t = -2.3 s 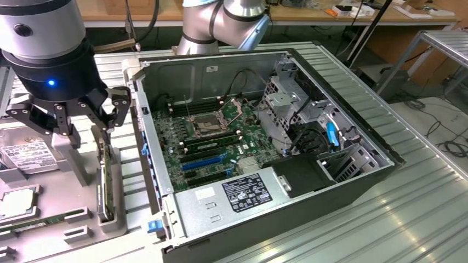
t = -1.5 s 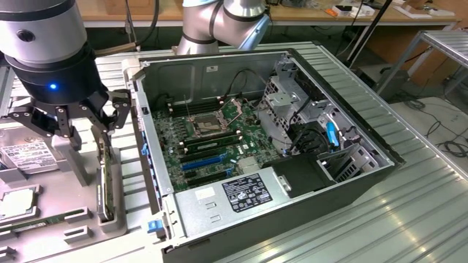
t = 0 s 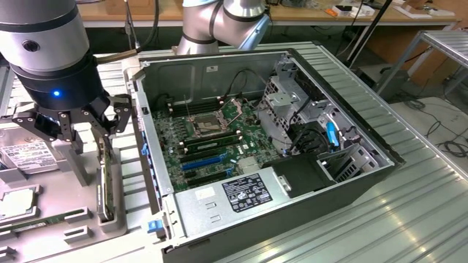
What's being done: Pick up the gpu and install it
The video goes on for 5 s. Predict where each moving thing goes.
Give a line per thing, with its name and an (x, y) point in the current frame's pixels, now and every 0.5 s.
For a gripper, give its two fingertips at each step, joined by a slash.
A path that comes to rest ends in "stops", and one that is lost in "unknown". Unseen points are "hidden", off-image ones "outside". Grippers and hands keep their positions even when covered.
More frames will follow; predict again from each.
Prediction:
gripper: (110, 145)/(84, 149) (111, 146)/(84, 151) (111, 148)/(85, 153) (111, 149)/(85, 153) (112, 150)/(86, 154) (112, 153)/(86, 157) (113, 158)/(87, 162) (112, 163)/(86, 168) stops

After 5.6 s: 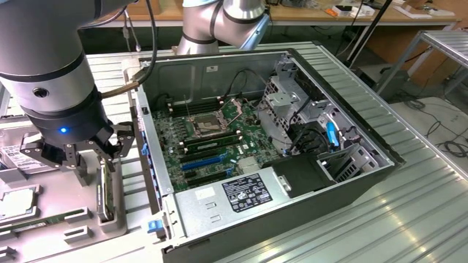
gripper: (113, 167)/(88, 172) (113, 169)/(88, 173) (113, 170)/(88, 175) (114, 172)/(89, 176) (114, 172)/(89, 177) (113, 174)/(88, 179) (114, 177)/(89, 182) (114, 179)/(90, 183) stops

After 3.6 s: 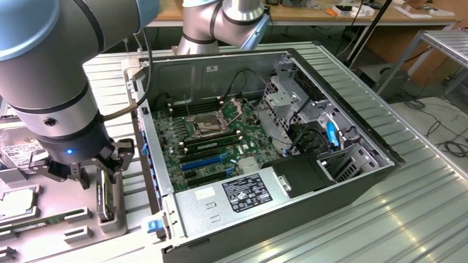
gripper: (114, 179)/(90, 184) (115, 181)/(91, 185) (115, 181)/(91, 186) (115, 182)/(91, 186) (115, 182)/(91, 187) (111, 183)/(96, 186) (111, 183)/(97, 186) stops

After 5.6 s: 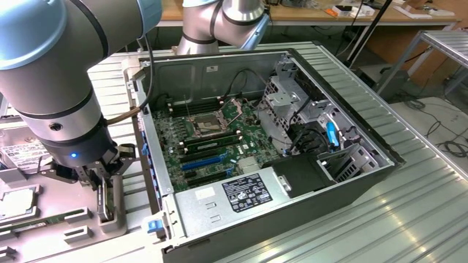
gripper: (110, 183)/(100, 185) (110, 183)/(100, 185) (110, 183)/(100, 185) (110, 182)/(99, 184) (109, 181)/(99, 183) (109, 180)/(98, 182) (108, 178)/(97, 180) (107, 176)/(96, 178) (106, 173)/(95, 175) stops

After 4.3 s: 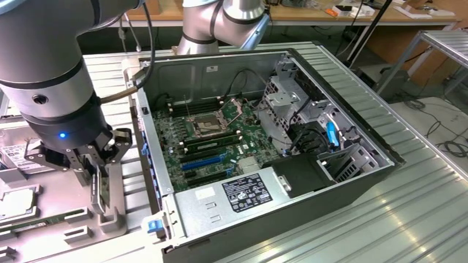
green graphics card: (99, 179) (99, 178) (99, 178) (98, 177) (98, 176) (97, 175) (96, 174) stops
gripper: (105, 172)/(94, 174) (105, 171)/(94, 173) (104, 170)/(93, 172) (104, 169)/(92, 171) (103, 167)/(92, 169) (103, 166)/(91, 168) (102, 165)/(90, 167) (102, 164)/(90, 166) stops

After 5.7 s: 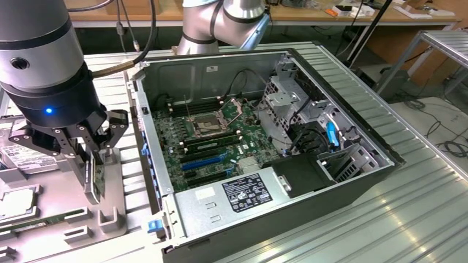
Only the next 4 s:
green graphics card: (94, 170) (93, 169) (93, 168) (92, 167) (91, 166) (91, 165) (90, 164) stops

